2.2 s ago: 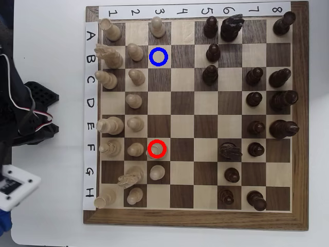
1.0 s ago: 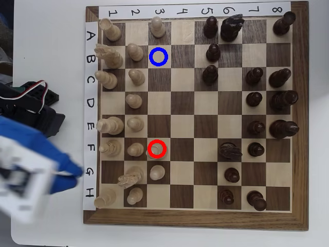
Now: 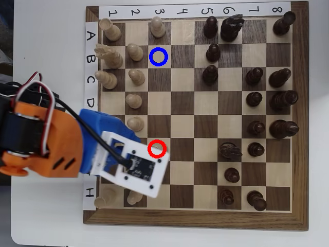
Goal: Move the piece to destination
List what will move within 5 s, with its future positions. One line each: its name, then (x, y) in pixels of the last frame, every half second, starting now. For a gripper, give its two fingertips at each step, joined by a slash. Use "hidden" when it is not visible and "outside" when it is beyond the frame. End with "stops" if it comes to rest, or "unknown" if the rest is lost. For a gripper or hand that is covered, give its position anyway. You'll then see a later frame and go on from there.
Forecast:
gripper: (140, 143)/(139, 145) (151, 144)/(148, 159) (158, 148)/(153, 173) (146, 142)/(141, 171) (151, 135)/(148, 165) (160, 136)/(157, 168) (155, 133)/(152, 163) (153, 136)/(150, 165) (156, 137)/(154, 164) (161, 140)/(158, 164) (163, 144)/(160, 163)

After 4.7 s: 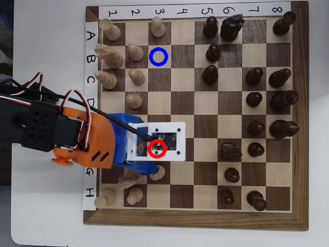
white chess queen: hidden hidden hidden hidden hidden hidden hidden (152, 90) (147, 66) (150, 56) (153, 48)
gripper: (162, 142)/(160, 165) (164, 146)/(162, 159) (164, 149)/(163, 157) (162, 148)/(160, 157) (157, 146)/(155, 155) (161, 141)/(159, 149) (162, 120)/(161, 130) (150, 83)/(150, 94) (138, 47)/(140, 58) (139, 35)/(141, 44) (147, 40)/(149, 49)

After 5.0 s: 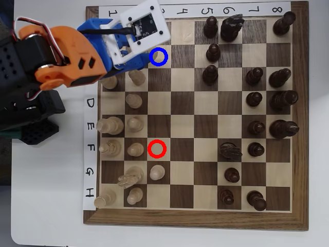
white chess queen: (153, 48) (156, 47) (157, 51) (157, 54) stops
gripper: (147, 40)/(149, 49) (155, 36)/(157, 45) (158, 40)/(161, 48) (161, 46)/(164, 55) (159, 50)/(161, 58) (160, 50)/(162, 59) (158, 46)/(163, 64) (154, 39)/(161, 60) (151, 35)/(159, 56) (141, 15)/(150, 35) outside

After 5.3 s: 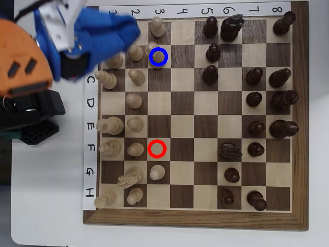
gripper: (137, 22)/(137, 22) (153, 125)/(153, 125) (116, 224)/(116, 224) outside (31, 239)/(31, 239) (29, 223)/(29, 223) (32, 216)/(32, 216) (37, 200)/(37, 200) stops

